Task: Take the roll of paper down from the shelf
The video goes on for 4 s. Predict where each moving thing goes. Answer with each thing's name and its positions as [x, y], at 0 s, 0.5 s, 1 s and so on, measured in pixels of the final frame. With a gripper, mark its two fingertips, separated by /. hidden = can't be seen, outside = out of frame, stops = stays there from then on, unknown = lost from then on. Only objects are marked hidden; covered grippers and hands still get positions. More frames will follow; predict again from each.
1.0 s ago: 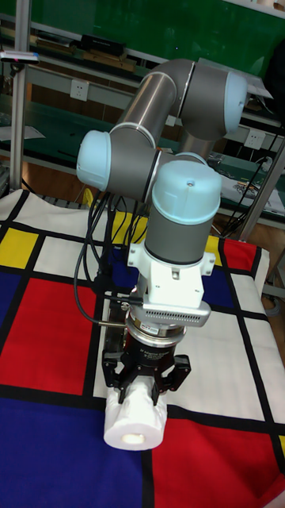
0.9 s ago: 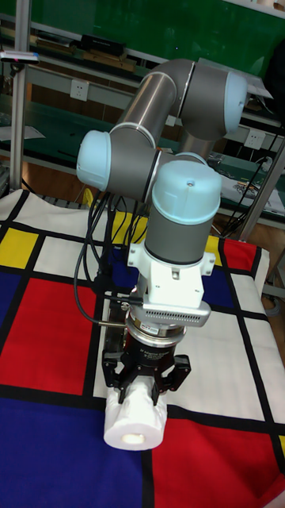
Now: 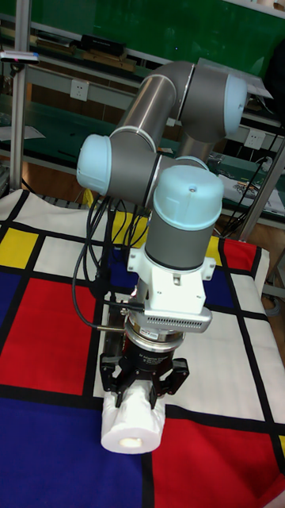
black two-finger gripper: [118, 406]/[152, 408] [119, 406]/[166, 404] [121, 401]/[162, 399] [125, 396]/[149, 396] [128, 395]/[138, 396] [122, 391]/[126, 392] [110, 384]/[114, 385] [102, 381]/[106, 381] [91, 376]/[95, 376]

